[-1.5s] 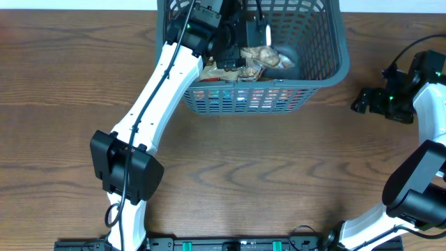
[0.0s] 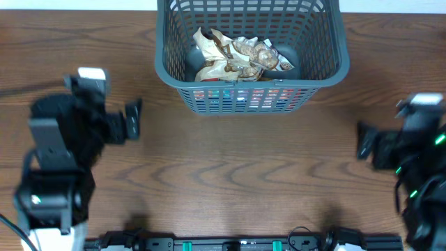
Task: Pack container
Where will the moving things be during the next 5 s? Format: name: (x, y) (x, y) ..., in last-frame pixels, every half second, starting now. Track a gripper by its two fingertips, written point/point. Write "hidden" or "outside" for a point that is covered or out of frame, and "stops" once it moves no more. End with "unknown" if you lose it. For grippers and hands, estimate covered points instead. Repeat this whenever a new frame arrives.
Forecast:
left gripper: (130, 106)/(139, 100) (133, 117)/(143, 110) (137, 128)/(147, 121) (140, 137)/(151, 129) (140, 137)/(151, 129) (140, 137)/(151, 129) (140, 137)/(151, 129) (140, 137)/(151, 129) (139, 139)/(150, 131) (106, 133)/(150, 134) (98, 136)/(149, 136)
right gripper: (360, 155)/(361, 124) (351, 174)/(351, 143) (341, 193)/(340, 161) (329, 201)/(337, 172) (306, 166)/(357, 151) (297, 143)/(344, 130) (302, 141)/(349, 134) stops

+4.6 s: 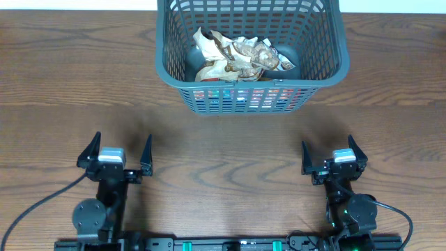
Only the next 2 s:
left gripper: (98, 132)/(151, 135) (98, 137)/(149, 136) (98, 141)/(147, 138) stops

